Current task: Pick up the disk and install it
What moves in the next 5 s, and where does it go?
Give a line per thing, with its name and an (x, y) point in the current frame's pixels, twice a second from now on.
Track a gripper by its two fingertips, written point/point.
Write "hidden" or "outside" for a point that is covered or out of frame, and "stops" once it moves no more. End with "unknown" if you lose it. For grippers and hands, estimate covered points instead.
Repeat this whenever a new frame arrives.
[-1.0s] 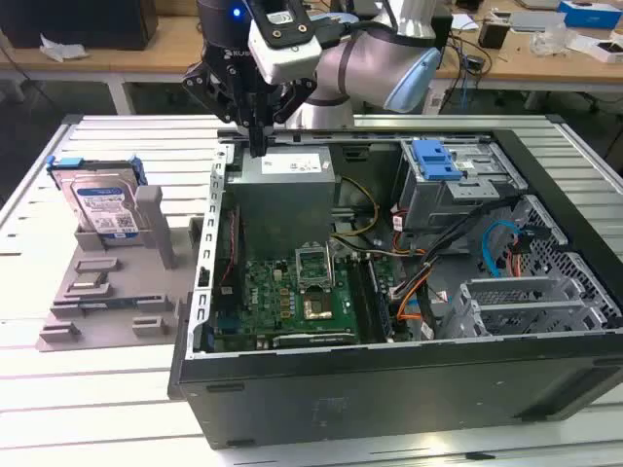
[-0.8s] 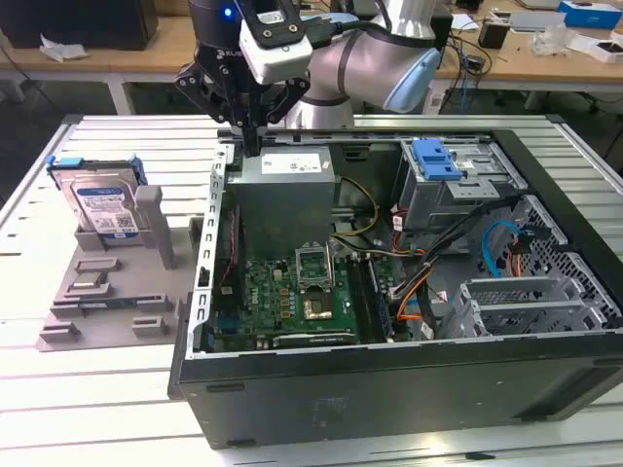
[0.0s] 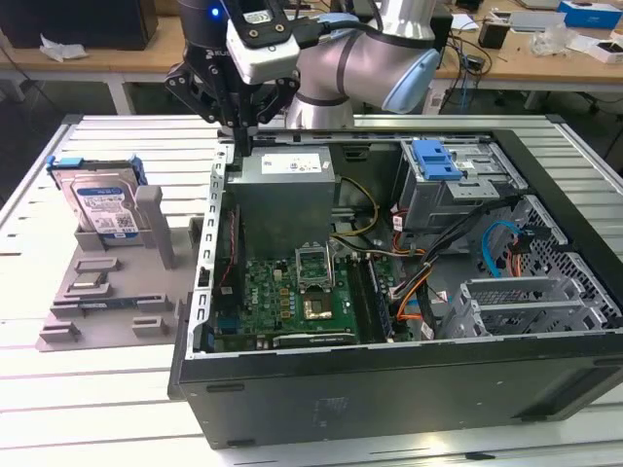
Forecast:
gripper: (265, 162)/(265, 162) (258, 163)/(258, 163) (248, 164)/(248, 164) (239, 164)/(239, 164) (229, 165)/(229, 165) (219, 166)/(219, 166) (209, 166)/(209, 166) (198, 167)/(198, 167) (189, 168)/(189, 168) (178, 169)/(178, 169) (169, 169)/(169, 169)

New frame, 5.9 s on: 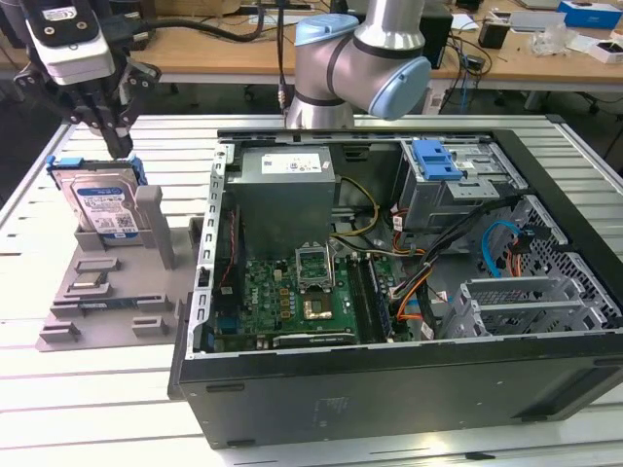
gripper: (152, 171)/(151, 171) (142, 172)/(142, 172) (131, 172)/(131, 172) (120, 173)/(120, 173) (112, 174)/(111, 174) (107, 174)/(107, 174) (104, 173)/(104, 173) (92, 172)/(91, 172) (84, 172)/(84, 172) stops

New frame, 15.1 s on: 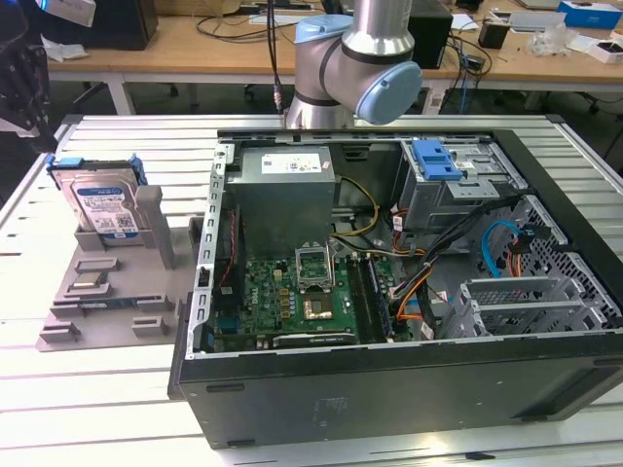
gripper: (73, 171)/(73, 171) (75, 165)/(70, 178) (77, 158)/(68, 182) (83, 150)/(74, 174) (88, 145)/(80, 168) (93, 149)/(85, 171) (96, 154)/(89, 176) (100, 160)/(94, 182) (102, 164)/(96, 186) (105, 169)/(99, 191) (107, 173)/(102, 195)

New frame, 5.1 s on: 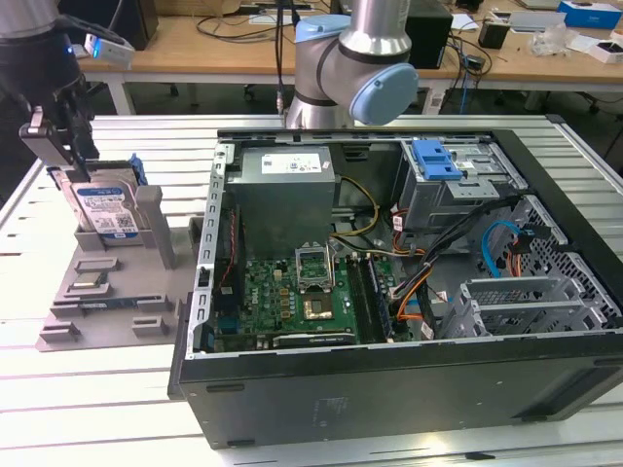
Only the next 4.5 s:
hard disk in blue caddy: (102, 201) (102, 201) (102, 201) (102, 201) (102, 201) (103, 200) (103, 198) (102, 195) (101, 192) (99, 189)
gripper: (108, 174)/(103, 196) (111, 180)/(107, 202) (114, 187)/(110, 209) (116, 191)/(112, 213) (117, 192)/(112, 214) (117, 194)/(113, 212) (116, 197)/(114, 210) (116, 197)/(114, 210) (115, 195)/(112, 208) (112, 187)/(109, 200)

